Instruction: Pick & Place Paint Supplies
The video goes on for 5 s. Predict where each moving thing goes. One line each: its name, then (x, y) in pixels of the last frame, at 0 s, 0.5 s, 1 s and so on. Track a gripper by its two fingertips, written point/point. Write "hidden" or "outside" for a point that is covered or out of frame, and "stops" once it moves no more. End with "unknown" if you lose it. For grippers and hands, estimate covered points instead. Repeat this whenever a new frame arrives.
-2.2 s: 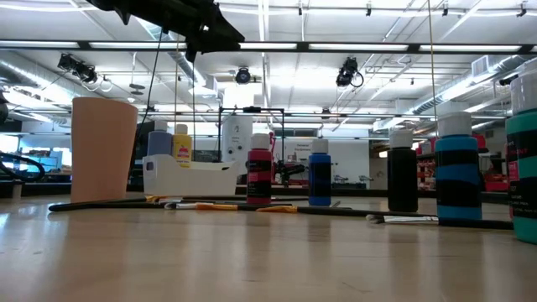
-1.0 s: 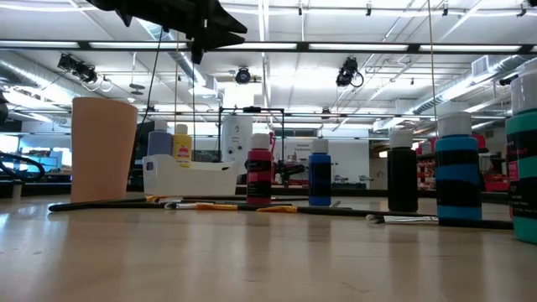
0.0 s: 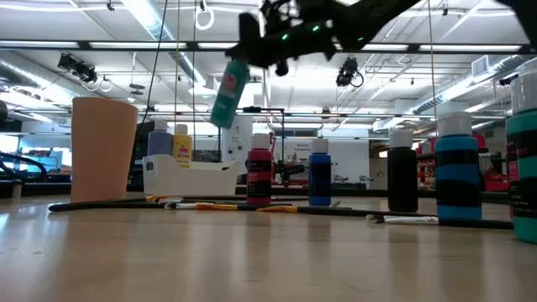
teal paint bottle with apple label: (232, 88) (221, 117) (211, 141) (206, 142) (194, 139) (184, 136) (183, 144) (173, 151) (169, 153) stops
robot's right gripper: (226, 55)/(232, 59) (205, 107)/(210, 110) (205, 107)/(210, 110) (204, 118)/(210, 122) (186, 106)/(193, 110) (177, 100)/(185, 103) (176, 113)/(183, 117) (171, 109)/(181, 115) (164, 86)/(173, 93) (175, 43)/(180, 50) (236, 22)/(239, 32)

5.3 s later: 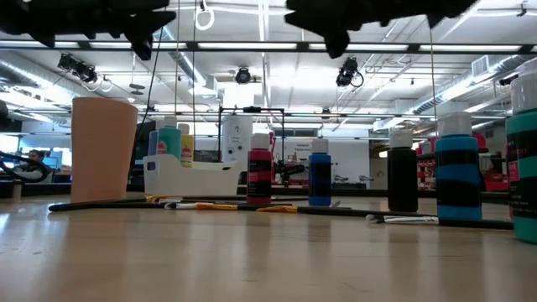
green paint bottle: hidden hidden hidden hidden hidden hidden hidden (2, 126) (98, 59) (224, 43) (226, 85)
robot's left gripper: (177, 17)/(171, 5) (207, 43)/(202, 31) (212, 46)/(205, 36) (187, 5)/outside (121, 11)/outside (63, 43)/outside (52, 88)/outside (17, 108)/outside (123, 24)/(88, 7) (226, 18)/(227, 11) (230, 69)/(236, 66)
robot's right gripper: (287, 8)/(285, 20) (313, 38)/(311, 49) (309, 43)/(310, 51) (309, 40)/(309, 52) (309, 40)/(309, 52) (308, 39)/(309, 51) (308, 36)/(309, 50) (307, 30)/(308, 45) (307, 27)/(308, 42) (307, 21)/(307, 37) (307, 20)/(307, 37)

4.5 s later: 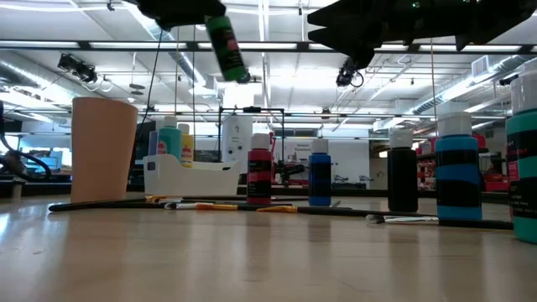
green paint bottle: (224, 43) (226, 85) (221, 119) (210, 127) (200, 129) (196, 145) (195, 144) (187, 151) (183, 162) hidden hidden
robot's left gripper: (226, 18)/(227, 11) (230, 69)/(236, 66) (218, 106)/(224, 105) (205, 123)/(211, 123) (202, 111)/(210, 112) (196, 130)/(206, 132) (194, 124)/(204, 125) (187, 137)/(197, 138) (184, 138)/(198, 140) (227, 129)/(238, 128) (225, 117)/(234, 116)
robot's right gripper: (307, 21)/(307, 37) (307, 20)/(307, 37) (307, 21)/(307, 37) (298, 44)/(299, 57) (285, 35)/(287, 51) (285, 33)/(288, 49) stops

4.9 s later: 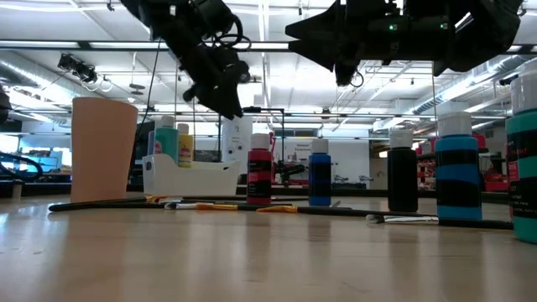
teal paint bottle with apple label: (165, 153) (165, 153) (165, 153) (165, 153) (168, 153) (173, 150) (183, 148) (193, 146) (193, 147) (190, 150) (188, 152)
white plastic basket: (190, 177) (190, 177) (190, 177) (190, 177) (190, 177) (177, 174) (188, 174) (199, 174) (199, 174) (195, 174) (194, 175)
lavender paint bottle: (159, 155) (159, 155) (159, 155) (159, 155) (158, 155) (147, 151) (157, 150) (167, 149) (167, 150) (166, 153) (165, 154)
black paintbrush with orange tip: (110, 203) (110, 203) (110, 203) (110, 203) (110, 203) (110, 203) (103, 203) (97, 204) stops
robot's left gripper: (231, 118)/(240, 116) (203, 136)/(211, 136) (178, 153)/(183, 158) (168, 157)/(172, 162) (159, 161)/(162, 165) (164, 165)/(164, 165) (178, 154)/(178, 154) (178, 150)/(178, 150) (182, 150)/(182, 150) (184, 149)/(184, 150) (177, 156)/(177, 156)
robot's right gripper: (285, 32)/(288, 46) (285, 35)/(288, 49) (285, 42)/(288, 55) stops

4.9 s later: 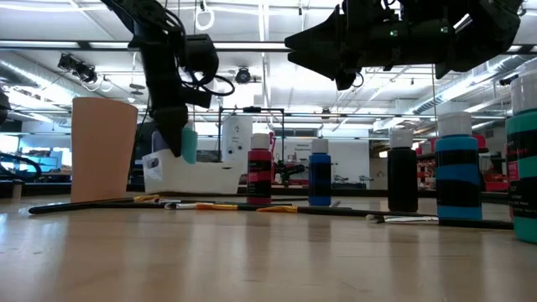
teal paint bottle with apple label: (187, 152) (191, 153) (196, 151) (202, 145) (206, 148) (205, 157) (204, 163) (201, 164) stops
white plastic basket: (192, 174) (201, 176) (206, 175) (208, 167) (211, 165) (211, 172) (211, 177) (209, 178) stops
lavender paint bottle: (164, 154) (169, 154) (174, 152) (181, 147) (185, 148) (182, 152) (180, 154) (177, 154) stops
yellow paint bottle: hidden hidden (202, 156) (207, 153) hidden (226, 158) (225, 157) (223, 156) stops
robot's left gripper: (178, 154)/(178, 155) (177, 162)/(177, 163) (183, 155)/(183, 155) (192, 137)/(192, 137) (194, 129)/(194, 129) (185, 144)/(185, 145) (178, 158)/(178, 158) (179, 157)/(179, 158) (185, 151)/(185, 152) (217, 99)/(221, 102) (190, 123)/(201, 121)

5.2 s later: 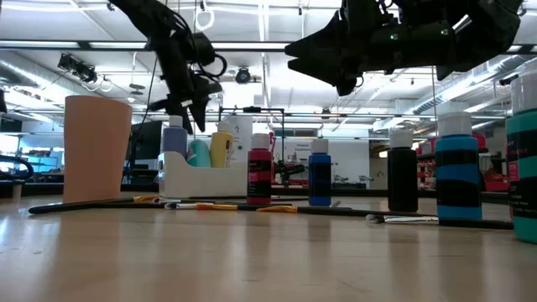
teal paint bottle with apple label: (199, 164) (199, 164) (199, 164) (199, 164) (199, 164) (200, 167) (200, 167) (200, 168) (200, 168) (198, 160) (196, 146)
yellow paint bottle: (221, 156) (220, 156) (220, 156) (221, 155) (227, 155) (233, 157) (233, 157) (233, 157) (235, 156) (233, 158) (230, 161)
robot's left gripper: (192, 134)/(204, 131) (194, 147)/(204, 145) (201, 145)/(203, 145) (193, 147)/(201, 145) (195, 147)/(207, 143) (205, 145)/(216, 141) (207, 145)/(220, 141) (200, 156)/(213, 154) (205, 162)/(218, 161) (212, 163)/(220, 162) (217, 126)/(224, 124)

